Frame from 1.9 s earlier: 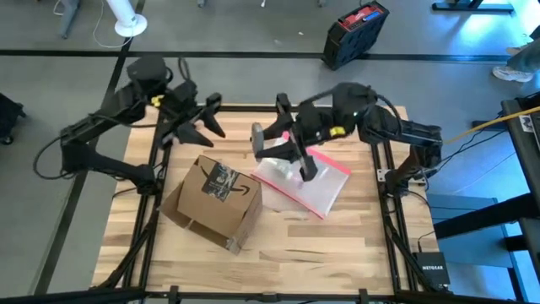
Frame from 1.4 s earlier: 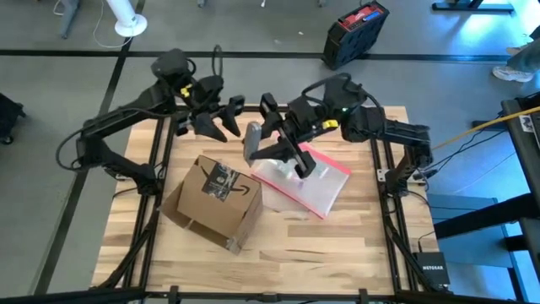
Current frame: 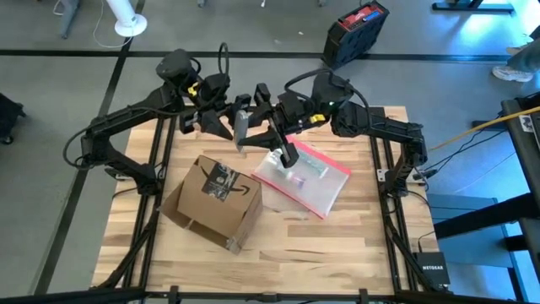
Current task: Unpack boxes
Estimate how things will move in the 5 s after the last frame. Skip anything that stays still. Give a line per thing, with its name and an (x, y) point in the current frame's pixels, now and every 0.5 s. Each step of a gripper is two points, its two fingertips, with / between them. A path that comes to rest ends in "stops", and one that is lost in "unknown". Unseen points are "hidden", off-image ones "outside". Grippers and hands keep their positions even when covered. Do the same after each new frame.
gray utility knife: (240, 131) (243, 131) (252, 128) (256, 127) (254, 128) (252, 129) (250, 128) (247, 126) (240, 124) (239, 121) (241, 128)
robot's left gripper: (244, 134)/(232, 138) (242, 136)/(230, 141) (238, 145)/(225, 148) (243, 141)/(231, 146) (247, 140)/(235, 145) (247, 140)/(235, 145) (247, 140)/(235, 145) (252, 138)/(241, 144) (253, 141)/(241, 146) (251, 140)/(240, 145) (245, 142)/(233, 146)
robot's right gripper: (238, 139)/(234, 129) (240, 141)/(235, 131) (249, 137)/(244, 126) (248, 139)/(241, 129) (248, 138)/(241, 127) (247, 140)/(241, 129) (249, 139)/(242, 128) (245, 134)/(239, 123) (237, 134)/(232, 123) (236, 129)/(231, 118) (238, 139)/(232, 130)

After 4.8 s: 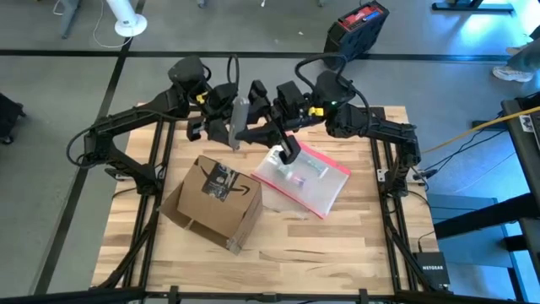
gray utility knife: (238, 122) (246, 137) (248, 145) (251, 154) (266, 153) (282, 153) (300, 151) (325, 141) (343, 136) (334, 143) (292, 156)
robot's left gripper: (250, 142)/(239, 147) (240, 147)/(228, 150) (236, 154)/(223, 157) (239, 160)/(227, 163) (242, 165)/(231, 169) (243, 148)/(234, 153) (211, 137)/(203, 144) (186, 138)/(180, 145) (186, 143)/(182, 149) (195, 130)/(188, 135) (219, 143)/(211, 147)
robot's right gripper: (235, 133)/(230, 122) (245, 148)/(237, 138) (249, 154)/(240, 145) (254, 166)/(245, 159) (254, 180)/(246, 173) (270, 177)/(263, 169) (300, 164)/(294, 156) (328, 152)/(323, 143) (342, 147)/(339, 139) (330, 152)/(326, 146) (286, 170)/(281, 165)

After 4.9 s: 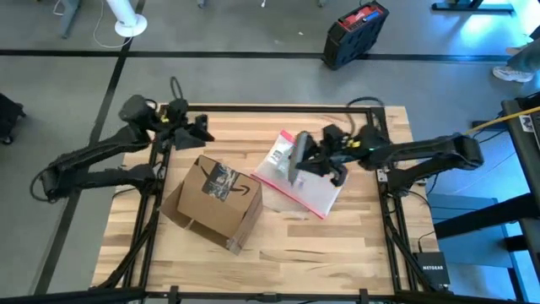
gray utility knife: (297, 157) (274, 153) (257, 150) (249, 148) (250, 151) (253, 158) (259, 164) (273, 164) (288, 163) (303, 159) (311, 157)
robot's left gripper: (214, 141)/(207, 145) (227, 146)/(219, 150) (235, 156)/(226, 159) (234, 158)/(224, 161) (230, 160)/(219, 163) (223, 165)/(212, 166) (225, 165)/(214, 166) (250, 165)/(241, 167) (270, 165)/(264, 166) (287, 161)/(279, 163) (293, 160)/(286, 163)
robot's right gripper: (295, 165)/(290, 159) (270, 165)/(264, 161) (254, 158)/(248, 153) (250, 154)/(243, 149) (251, 157)/(244, 152) (256, 165)/(248, 162) (262, 172)/(254, 170) (280, 165)/(272, 162) (296, 173)/(288, 169) (301, 166)/(293, 161) (313, 162)/(304, 158)

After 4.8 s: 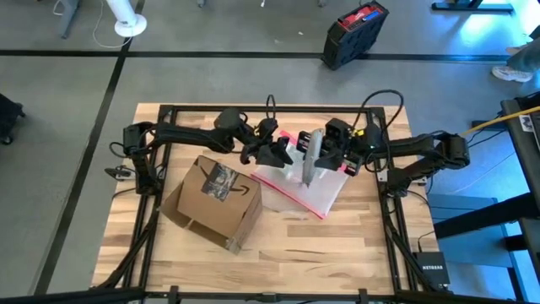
gray utility knife: (311, 157) (310, 157) (310, 158) (309, 160) (308, 161) (287, 166) (254, 174) (238, 175) (235, 180) (242, 179) (259, 182)
robot's left gripper: (291, 163)/(283, 165) (294, 162)/(288, 165) (295, 166)/(288, 169) (292, 168)/(285, 171) (279, 154)/(270, 156) (260, 142)/(252, 144) (236, 150)/(229, 154) (216, 155)/(210, 160) (216, 151)/(210, 156) (207, 161)/(201, 166) (192, 168)/(189, 172)
robot's right gripper: (313, 162)/(304, 158) (312, 164)/(304, 159) (310, 165)/(301, 161) (310, 165)/(302, 161) (309, 167)/(301, 162) (293, 168)/(285, 163) (255, 185)/(250, 180) (241, 180)/(238, 174) (244, 186)/(240, 179) (254, 180)/(251, 173) (272, 182)/(269, 174)

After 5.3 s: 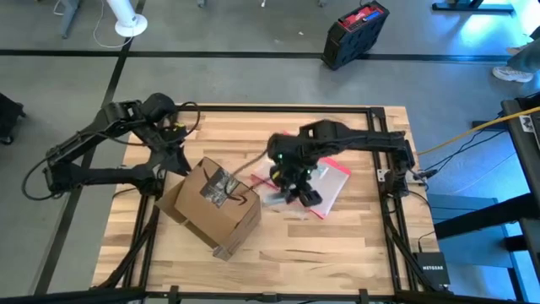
brown cardboard box: (213, 208) (229, 204) (241, 200) stops
gray utility knife: (275, 199) (277, 201) (275, 192) (260, 192) (258, 192) (259, 195) stops
robot's left gripper: (191, 171)/(188, 175) (217, 165)/(214, 168) (235, 157)/(233, 161) (239, 153)/(237, 157) (239, 153)/(237, 157) (239, 153)/(237, 156) (239, 153)/(237, 156) (239, 153)/(237, 157) (235, 153)/(231, 158) (232, 161)/(226, 167) (238, 166)/(232, 175)
robot's right gripper: (287, 202)/(283, 195) (291, 204)/(287, 197) (290, 196)/(286, 188) (274, 191)/(269, 183) (259, 177)/(253, 171) (260, 193)/(254, 187) (266, 197)/(257, 189) (267, 194)/(257, 183) (273, 199)/(268, 185) (275, 203)/(273, 189) (271, 208)/(270, 196)

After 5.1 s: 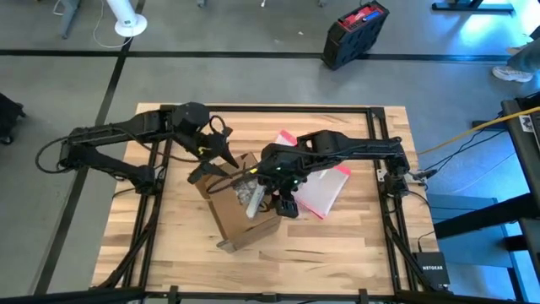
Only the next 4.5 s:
gray utility knife: (256, 197) (258, 194) (260, 188) stops
robot's left gripper: (238, 167)/(232, 176) (240, 167)/(235, 177) (240, 167)/(235, 177) (241, 165)/(236, 175) (241, 161)/(237, 171) (242, 159)/(238, 170) (242, 159)/(238, 169) (243, 159)/(239, 169) stops
robot's right gripper: (269, 207)/(268, 195) (270, 200)/(269, 188) (270, 193)/(270, 182) (272, 188)/(272, 176) (267, 179)/(266, 168) (272, 181)/(272, 170) (260, 180)/(260, 169) (259, 181)/(259, 170) (261, 177)/(262, 167) (257, 180)/(258, 169)

